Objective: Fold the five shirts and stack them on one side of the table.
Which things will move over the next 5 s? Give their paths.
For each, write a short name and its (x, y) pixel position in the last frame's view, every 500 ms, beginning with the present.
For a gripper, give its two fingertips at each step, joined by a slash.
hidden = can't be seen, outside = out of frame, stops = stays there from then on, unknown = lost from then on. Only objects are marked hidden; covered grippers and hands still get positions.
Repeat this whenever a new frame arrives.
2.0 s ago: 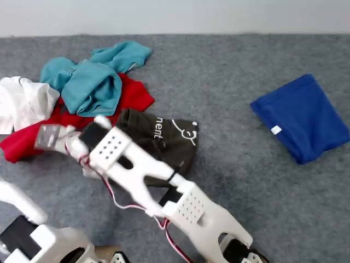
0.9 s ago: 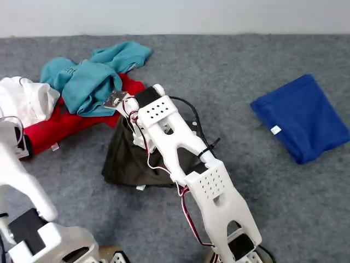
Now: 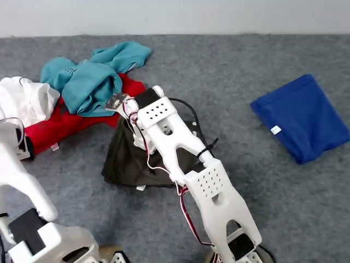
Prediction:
left gripper: (16, 149)/(31, 156) (16, 149)/(31, 156) (9, 151)/(22, 156) (2, 152)/(13, 157) (2, 152)/(13, 157) (2, 152)/(13, 157) (2, 152)/(13, 157) (2, 152)/(13, 157) (4, 150)/(15, 155) (18, 149)/(31, 154) (32, 149)/(46, 155)
right gripper: (144, 145)/(150, 141) (133, 145)/(138, 141) (117, 156)/(121, 151) (110, 162)/(114, 157) (107, 155)/(111, 150) (112, 148)/(116, 143) (119, 156)/(124, 151) (110, 167)/(114, 162) (154, 125)/(163, 121) (179, 126)/(192, 121) (178, 155)/(193, 148)

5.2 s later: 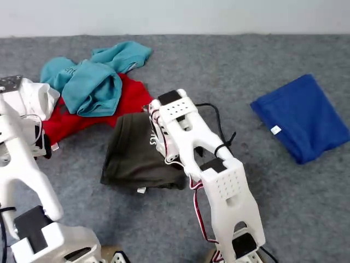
olive green shirt: (148, 151) (150, 149) (154, 144) (176, 125) (218, 103) (268, 100) (302, 115) (307, 121) stops
folded blue shirt: (301, 118) (301, 118) (301, 118) (301, 118) (301, 118) (302, 118) (306, 121) stops
left gripper: (34, 149)/(48, 155) (34, 149)/(48, 155) (34, 149)/(48, 155) (34, 149)/(48, 155) (34, 149)/(48, 155) (36, 155)/(49, 156) (37, 159)/(50, 158) (37, 159)/(50, 158) (37, 159)/(50, 158) (37, 159)/(50, 157) (35, 150)/(49, 148)
right gripper: (175, 163)/(189, 155) (178, 158)/(186, 152) (182, 138)/(188, 135) (205, 111)/(210, 109) (247, 94)/(252, 94) (301, 98)/(306, 100) (338, 127)/(342, 131) (339, 134)/(345, 142) (316, 122)/(324, 129) (289, 111)/(300, 116) (277, 110)/(289, 113)

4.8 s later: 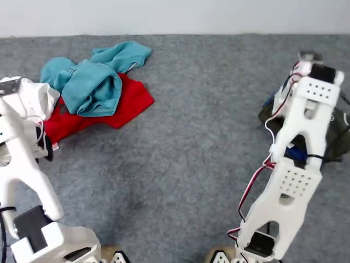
red shirt: (83, 116) (83, 116) (86, 116) (90, 115) (93, 117) (96, 122) (99, 127) (104, 129) (114, 126) (111, 143) (107, 165)
teal shirt: (94, 78) (94, 78) (94, 78) (94, 78) (94, 78) (94, 78) (94, 78) (95, 78) (96, 78) (97, 83) (99, 88)
left gripper: (37, 158)/(50, 157) (33, 138)/(48, 136) (40, 129)/(52, 127) (49, 122)/(57, 120) (58, 122)/(64, 122) (67, 134)/(73, 134) (76, 145)/(82, 146) (88, 146)/(94, 148) (104, 132)/(110, 133) (95, 139)/(101, 140) (79, 150)/(86, 152)
right gripper: (282, 115)/(293, 119) (271, 101)/(284, 103) (268, 109)/(281, 110) (267, 122)/(280, 122) (265, 131)/(279, 130) (265, 132)/(278, 131) (264, 133)/(277, 132) (263, 135)/(276, 133) (262, 138)/(275, 135) (244, 143)/(256, 139) (222, 150)/(234, 144)

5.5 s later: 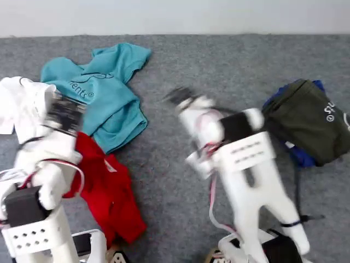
red shirt: (102, 187) (87, 195) (86, 193) (84, 192) (87, 181) (120, 157) (157, 144) (191, 157) stops
left gripper: (63, 162)/(70, 163) (27, 176)/(39, 178) (25, 179)/(35, 180) stops
right gripper: (200, 156)/(211, 148) (147, 204)/(152, 192) (122, 221)/(127, 206) (113, 229)/(115, 222) (126, 197)/(129, 192) (161, 142)/(165, 139) (201, 121)/(207, 118) (226, 149)/(240, 147) (217, 153)/(229, 150) (207, 158)/(219, 153) (198, 162)/(209, 157)

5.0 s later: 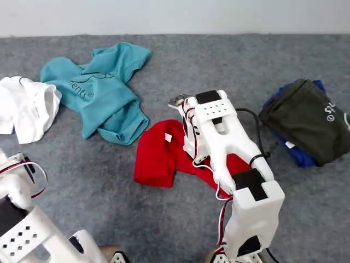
red shirt: (191, 157) (191, 155) (190, 153) (189, 152) (190, 152) (192, 152) (193, 152) (194, 151) (196, 155) (199, 163) (201, 169)
left gripper: (24, 181)/(33, 180) (25, 179)/(35, 178) (27, 177)/(37, 176) (28, 175)/(39, 174) (53, 168)/(65, 168) (77, 161)/(91, 162) (92, 157)/(106, 159) (92, 157)/(106, 159) (103, 158)/(116, 161) (120, 160)/(133, 165) (137, 160)/(149, 166)
right gripper: (198, 162)/(209, 157) (207, 149)/(218, 145) (216, 137)/(226, 133) (225, 124)/(235, 121) (235, 132)/(244, 129) (244, 140)/(253, 137) (250, 141)/(258, 139) (251, 133)/(257, 131) (252, 130)/(258, 128) stops

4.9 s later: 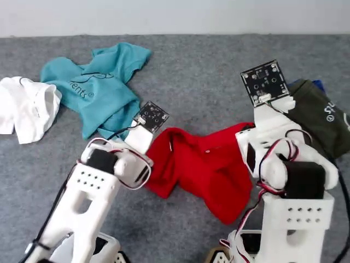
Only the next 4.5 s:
red shirt: (201, 169) (201, 169) (201, 169) (201, 169) (201, 169) (201, 169) (201, 169) (201, 169) (194, 164) (184, 151)
left gripper: (135, 162)/(147, 168) (149, 154)/(161, 160) (157, 147)/(170, 154) (158, 146)/(170, 152) (156, 148)/(168, 154) (153, 147)/(166, 154) (153, 150)/(166, 156) (155, 152)/(163, 156) (141, 133)/(145, 135) (107, 103)/(111, 105)
right gripper: (255, 131)/(260, 130) (253, 132)/(259, 130) (253, 132)/(258, 131) (253, 133)/(258, 131) (253, 133)/(258, 131) (253, 133)/(258, 131) (253, 133)/(258, 131) (253, 133)/(258, 131) (253, 132)/(258, 130) (276, 120)/(282, 118)

